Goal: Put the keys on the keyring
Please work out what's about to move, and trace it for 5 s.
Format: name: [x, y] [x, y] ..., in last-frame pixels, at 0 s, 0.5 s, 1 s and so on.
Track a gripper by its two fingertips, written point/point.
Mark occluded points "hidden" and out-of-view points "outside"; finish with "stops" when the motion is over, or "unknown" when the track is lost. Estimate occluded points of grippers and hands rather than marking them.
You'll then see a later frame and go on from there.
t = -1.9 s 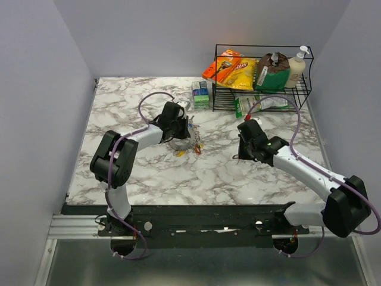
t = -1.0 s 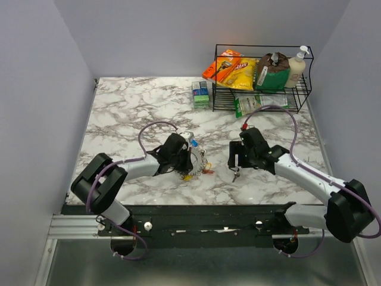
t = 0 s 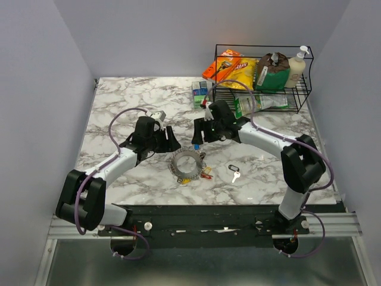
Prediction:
large metal keyring disc with tagged keys: [187, 164] [188, 167] [188, 169] [189, 171] [181, 177] stops
key with yellow tag: [207, 172] [206, 176] [205, 180] [204, 185] [178, 198] [173, 201] stops
robot's left gripper: [170, 146]/[180, 145] [175, 147]/[180, 146] [193, 172]/[193, 172] [186, 170]/[186, 170] [178, 167]/[178, 167] [183, 154]/[185, 155] [185, 160]/[193, 162] [188, 162]/[195, 163] [191, 171]/[198, 174] [195, 174]/[202, 180] [197, 176]/[201, 181]
robot's right gripper: [192, 143]/[203, 140] [185, 141]/[194, 139] [187, 146]/[194, 144] [196, 162]/[200, 161] [194, 185]/[198, 184] [200, 159]/[206, 157] [199, 163]/[205, 160] [198, 168]/[203, 165] [200, 175]/[205, 173] [206, 166]/[214, 165] [212, 166]/[220, 165]

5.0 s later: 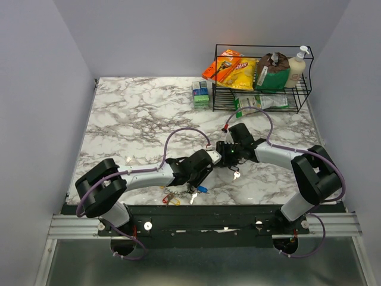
large metal keyring disc with tagged keys: [180, 178] [180, 178] [182, 178] [183, 178] [183, 177] [195, 178] [199, 180] stops
robot's left gripper: [197, 176]/[201, 181] [198, 177]/[201, 181] [199, 180]/[199, 180] [199, 178]/[199, 178] [196, 170]/[196, 170] [200, 173]/[200, 173] [202, 176]/[202, 176] [202, 176]/[202, 176] [203, 176]/[203, 176] [203, 176]/[203, 176] [204, 165]/[208, 172]
robot's right gripper: [212, 166]/[220, 165] [212, 165]/[220, 165] [212, 165]/[220, 165] [213, 163]/[220, 162] [210, 165]/[217, 154] [211, 172]/[209, 157] [204, 175]/[202, 169] [202, 178]/[201, 173] [203, 179]/[202, 175] [202, 177]/[202, 177] [204, 174]/[204, 174]

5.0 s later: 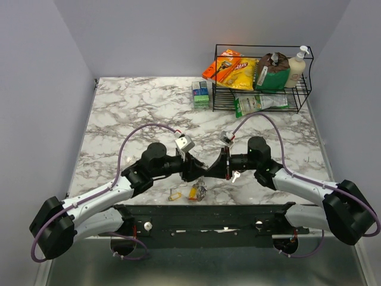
large metal keyring disc with tagged keys: [201, 181] [202, 178] [202, 177] [202, 177] [203, 176] [204, 177] [199, 169] [196, 174] [198, 180] stops
robot's left gripper: [204, 165]/[208, 172] [191, 161]/[197, 170] [198, 165]/[201, 174] [202, 161]/[204, 169] [204, 167]/[205, 169] [204, 168]/[204, 168] [201, 161]/[201, 161] [198, 166]/[198, 166] [200, 171]/[200, 171] stops
robot's right gripper: [204, 174]/[204, 174] [204, 172]/[204, 172] [204, 172]/[204, 172] [204, 172]/[204, 172] [205, 171]/[205, 171] [205, 171]/[205, 171] [206, 169]/[208, 155] [205, 174]/[205, 163] [203, 175]/[201, 166] [201, 174]/[200, 166] [201, 174]/[200, 170]

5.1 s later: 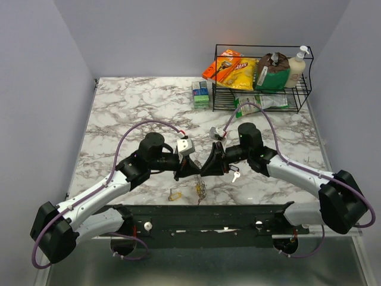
large metal keyring disc with tagged keys: [199, 178] [198, 179] [201, 170] [204, 166] [204, 164] [205, 163] [204, 160] [200, 162] [200, 163] [201, 165] [203, 162]
robot's left gripper: [202, 172]/[202, 172] [202, 171]/[202, 171] [197, 146]/[201, 157] [198, 150]/[200, 164] [205, 152]/[205, 158] [207, 154]/[207, 154] [206, 149]/[206, 149] [204, 156]/[204, 156] [206, 157]/[206, 157] [206, 152]/[207, 158] [203, 141]/[204, 149]
robot's right gripper: [201, 174]/[200, 171] [200, 174]/[200, 174] [202, 162]/[202, 162] [206, 157]/[206, 157] [206, 158]/[206, 158] [206, 158]/[206, 158] [208, 161]/[209, 148] [207, 160]/[208, 150] [205, 159]/[205, 157] [205, 159]/[205, 159] [210, 153]/[210, 153]

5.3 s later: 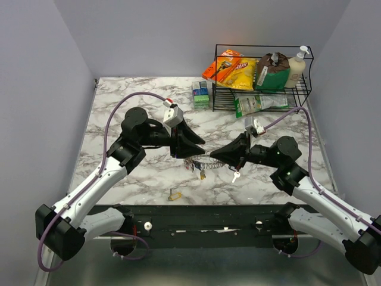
large metal keyring disc with tagged keys: [205, 161] [206, 159] [207, 160] [206, 161] [204, 162] [197, 156] [185, 155] [181, 157] [181, 161] [186, 169] [187, 170]
robot's left gripper: [205, 143]/[205, 151] [207, 145]/[207, 154] [210, 150]/[209, 155] [211, 152]/[211, 155] [211, 153]/[211, 153] [207, 149]/[207, 149] [194, 147]/[194, 147] [191, 148]/[191, 148] [191, 153]/[191, 153] [198, 163]/[198, 163] [198, 163]/[198, 163]
robot's right gripper: [211, 153]/[211, 153] [211, 151]/[211, 151] [212, 151]/[212, 151] [211, 151]/[211, 151] [211, 151]/[211, 151] [212, 154]/[216, 139] [220, 150]/[235, 146] [234, 172]/[250, 174] [235, 173]/[244, 174] [235, 169]/[244, 170] [238, 169]/[238, 169]

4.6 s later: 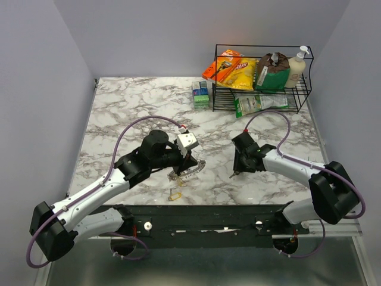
silver key with black tag: [235, 173] [236, 174] [237, 174] [237, 174] [238, 172] [229, 161] [211, 161] [200, 168] [196, 166] hidden hidden
robot's right gripper: [236, 168]/[244, 169] [238, 169]/[238, 169] [235, 168]/[238, 168] [236, 169]/[237, 169] [237, 168]/[237, 168] [229, 156]/[229, 156] [211, 154]/[211, 154] [198, 166]/[198, 166] [196, 163]/[196, 163] stops

